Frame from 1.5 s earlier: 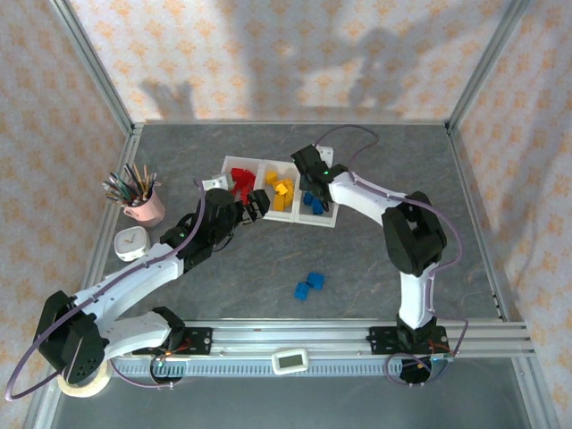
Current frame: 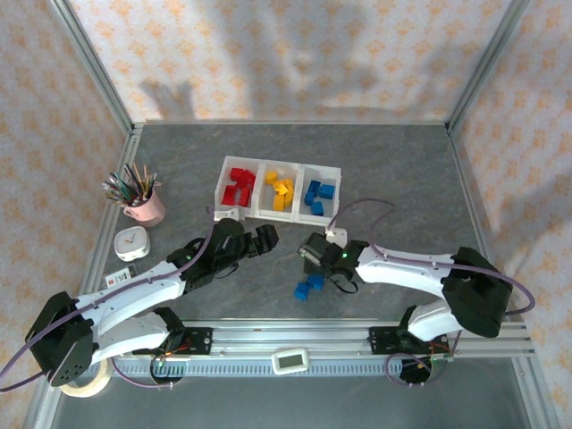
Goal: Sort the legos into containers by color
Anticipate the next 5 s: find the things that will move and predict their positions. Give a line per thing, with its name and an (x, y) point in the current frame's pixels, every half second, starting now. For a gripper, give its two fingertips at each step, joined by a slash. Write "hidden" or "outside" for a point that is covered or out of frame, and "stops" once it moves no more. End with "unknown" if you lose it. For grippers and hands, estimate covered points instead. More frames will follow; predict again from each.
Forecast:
blue lego brick: (316, 281) (317, 284) (321, 286) hidden hidden hidden (323, 197) hidden (323, 197) stops
robot's left gripper: (247, 239)/(274, 231) (247, 239)/(273, 231) (247, 239)/(273, 231) (245, 236)/(271, 228) (246, 230)/(273, 222) (240, 210)/(268, 202) (239, 207)/(267, 198) (233, 214)/(260, 205) (227, 237)/(253, 228) (225, 245)/(251, 235) (226, 247)/(252, 237)
robot's right gripper: (313, 262)/(340, 265) (312, 273)/(333, 276) (318, 276)/(330, 278) (323, 272)/(334, 274) (323, 230)/(336, 233) (317, 180)/(331, 183) (311, 175)/(332, 178) (308, 201)/(333, 203) (295, 256)/(322, 255) (291, 281)/(319, 281) (308, 292)/(328, 292)

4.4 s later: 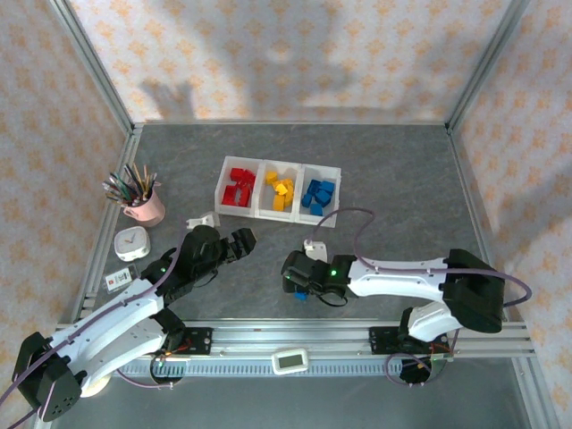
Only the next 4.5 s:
blue lego brick: (301, 290) hidden hidden hidden hidden hidden hidden (316, 181) stops
robot's left gripper: (225, 245)/(250, 235) (226, 246)/(252, 236) (228, 247)/(253, 237) (228, 247)/(253, 237) (228, 221)/(255, 212) (227, 201)/(256, 191) (220, 195)/(249, 184) (160, 208)/(192, 195) (161, 207)/(193, 199) (159, 200)/(191, 193)
robot's right gripper: (291, 279)/(319, 279) (302, 290)/(323, 290) (307, 286)/(322, 286) (310, 282)/(320, 282) (308, 215)/(318, 216) (318, 176)/(328, 178) (310, 168)/(334, 171) (383, 171)/(414, 186) (399, 199)/(429, 212) (393, 195)/(422, 204)

